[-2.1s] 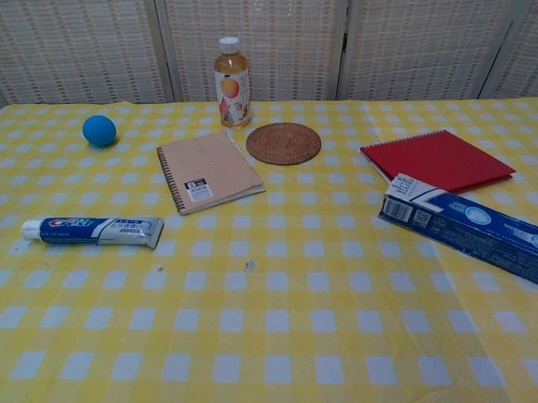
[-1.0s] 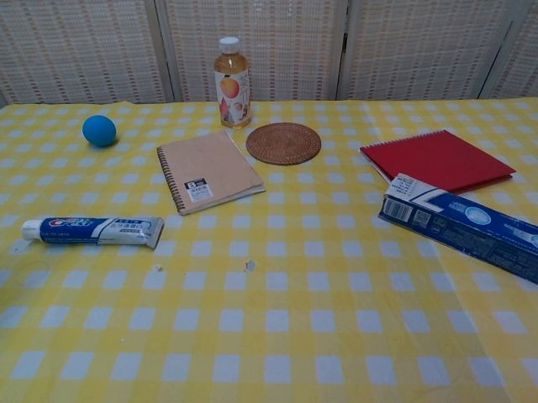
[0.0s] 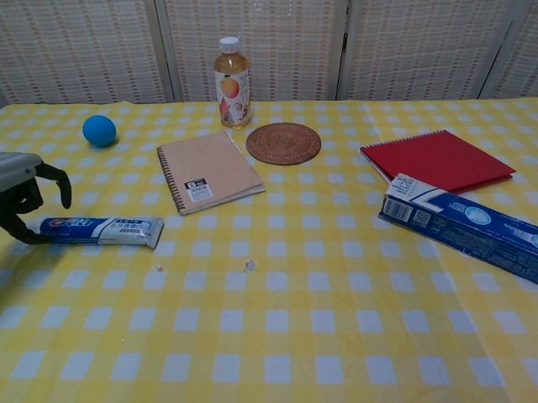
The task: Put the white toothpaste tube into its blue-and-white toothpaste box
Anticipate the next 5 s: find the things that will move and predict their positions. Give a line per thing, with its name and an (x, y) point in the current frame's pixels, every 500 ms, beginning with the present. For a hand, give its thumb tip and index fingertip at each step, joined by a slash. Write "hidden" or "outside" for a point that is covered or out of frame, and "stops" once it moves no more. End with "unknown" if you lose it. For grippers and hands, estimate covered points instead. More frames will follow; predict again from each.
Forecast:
white and blue toothpaste tube: (93, 231) (98, 231) (106, 232) (110, 228) (116, 196) (119, 147) (107, 124) (91, 115) (79, 106) (86, 78) (123, 18)
blue-and-white toothpaste box: (467, 229) (467, 229) (467, 229) (467, 229) (467, 229) (467, 229) (467, 229) (467, 229) (463, 229) (445, 197) (379, 186)
left robot hand: (49, 239)/(67, 207) (82, 243)/(94, 214) (110, 246)/(118, 218) (126, 239)/(129, 212) (130, 204)/(126, 174) (122, 149)/(112, 119) (111, 124)/(96, 94) (96, 114)/(78, 84) (85, 105)/(66, 77) (91, 72)/(71, 45) (120, 13)/(96, 7)
right robot hand: outside outside outside outside outside outside (488, 231)/(470, 170) (478, 241)/(464, 187) (469, 237)/(456, 193) (455, 210)/(443, 165) (402, 211)/(382, 157)

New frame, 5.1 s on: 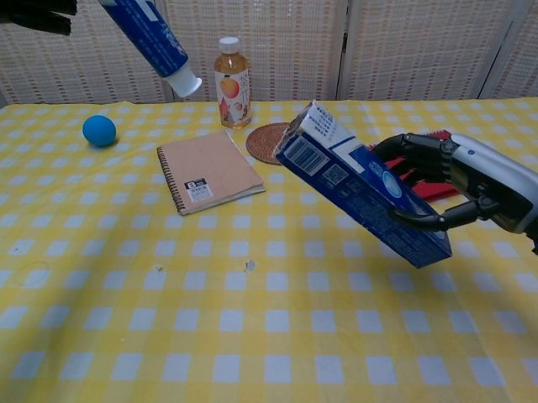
white and blue toothpaste tube: (131, 5) (147, 0) (165, 0) (184, 0) (207, 7) (233, 18) hidden hidden hidden hidden hidden
blue-and-white toothpaste box: (364, 185) (337, 158) (311, 145) (293, 133) (285, 116) (279, 101) (271, 96) (289, 100) (339, 123) (394, 187) (415, 240)
left robot hand: (126, 0)/(103, 0) outside outside outside outside (210, 0)/(189, 0) (215, 0)/(195, 0) (217, 0)/(198, 0) outside (15, 113)/(38, 13) (8, 161)/(38, 49)
right robot hand: (390, 213)/(368, 156) (364, 188)/(349, 132) (338, 177)/(325, 121) (321, 167)/(309, 109) (315, 154)/(305, 94) (310, 141)/(303, 81) (301, 135)/(296, 73) (319, 134)/(310, 73) (367, 153)/(351, 93) (415, 209)/(390, 155) (436, 248)/(403, 179)

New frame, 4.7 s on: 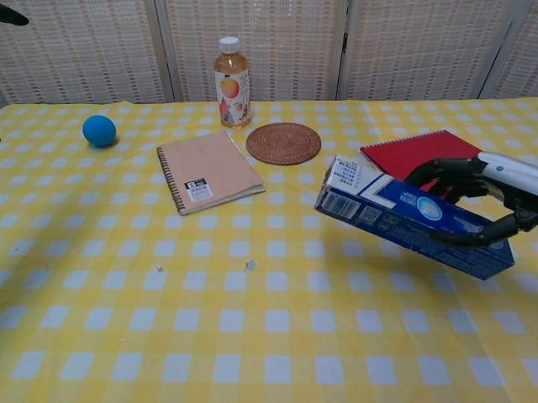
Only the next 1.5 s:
blue-and-white toothpaste box: (414, 217) (415, 255) stops
left robot hand: (0, 140)/(27, 22) (13, 175)/(46, 67) outside outside
right robot hand: (431, 235)/(403, 184) (439, 256)/(403, 176) (508, 200)/(461, 115) outside

